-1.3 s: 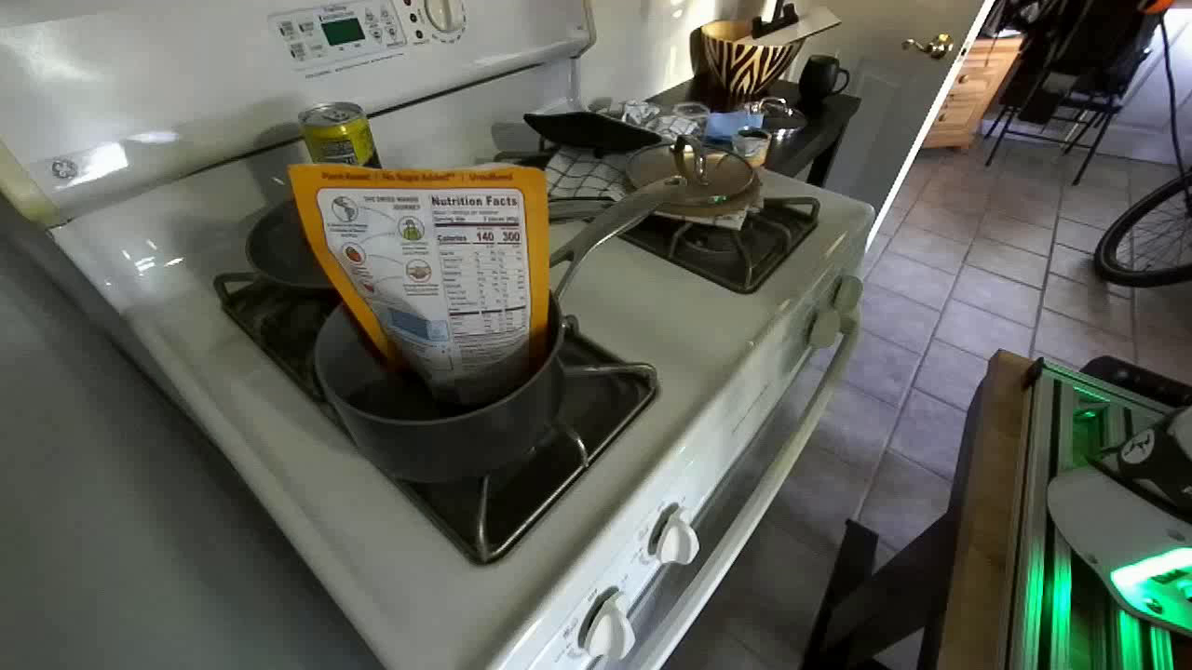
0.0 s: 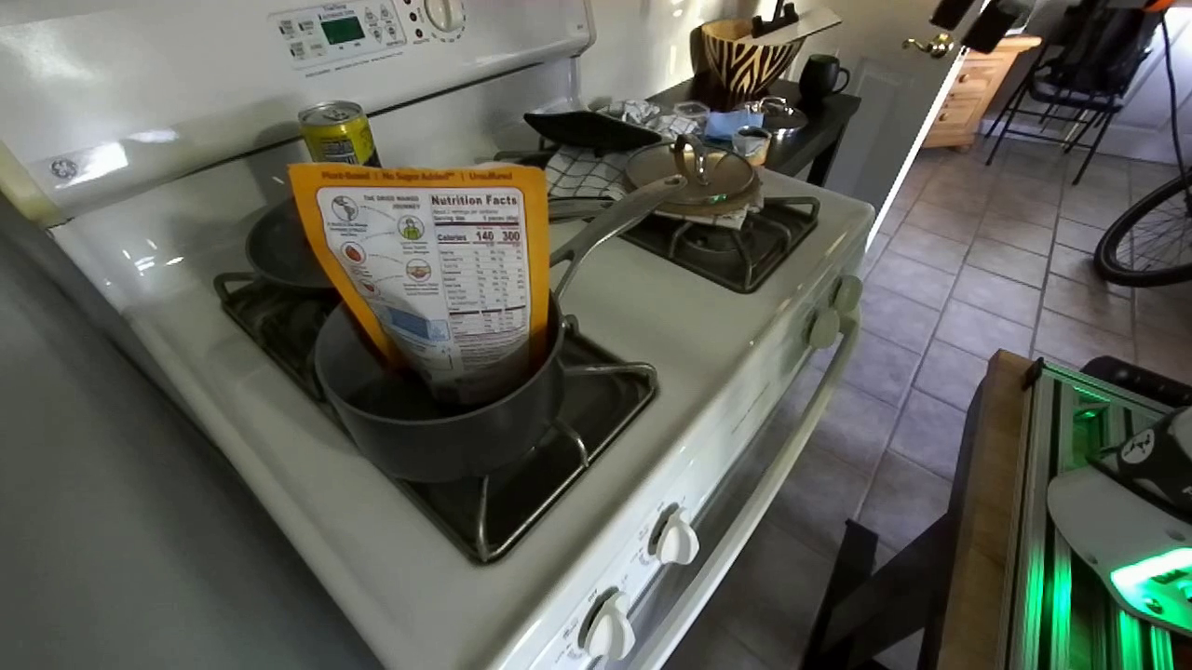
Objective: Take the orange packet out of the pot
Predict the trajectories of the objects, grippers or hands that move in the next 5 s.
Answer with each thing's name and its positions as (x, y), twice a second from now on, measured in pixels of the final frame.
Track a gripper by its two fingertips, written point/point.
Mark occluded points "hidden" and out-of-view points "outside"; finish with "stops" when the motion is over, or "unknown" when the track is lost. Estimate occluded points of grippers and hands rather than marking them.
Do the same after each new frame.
orange packet: (434, 279) (434, 279) (434, 279) (434, 279) (434, 279) (434, 279) (435, 275) (424, 256) (472, 68) (570, 18) (603, 10)
black robot gripper: (944, 24)/(980, 46) outside outside outside (474, 134)/(519, 87) (411, 207)/(445, 155) (411, 223)/(423, 202) (405, 204)/(410, 195) outside outside outside

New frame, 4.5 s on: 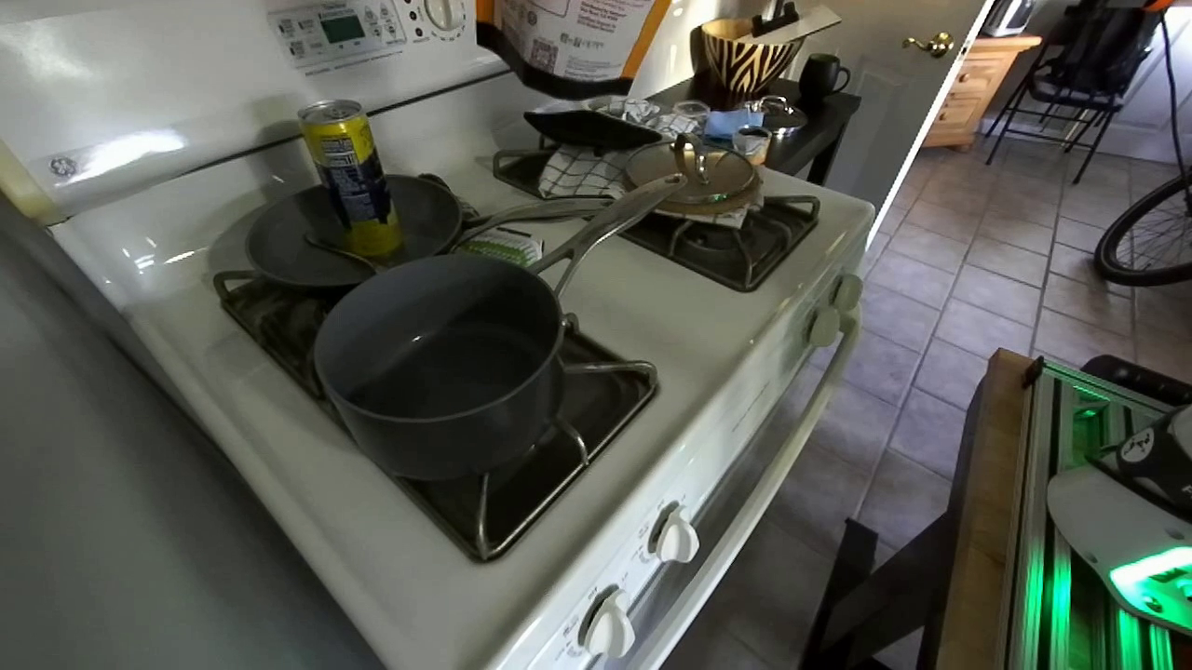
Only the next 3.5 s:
orange packet: (568, 19) (601, 11) (609, 17) (629, 19) (634, 24) (640, 37) (629, 39) (590, 65)

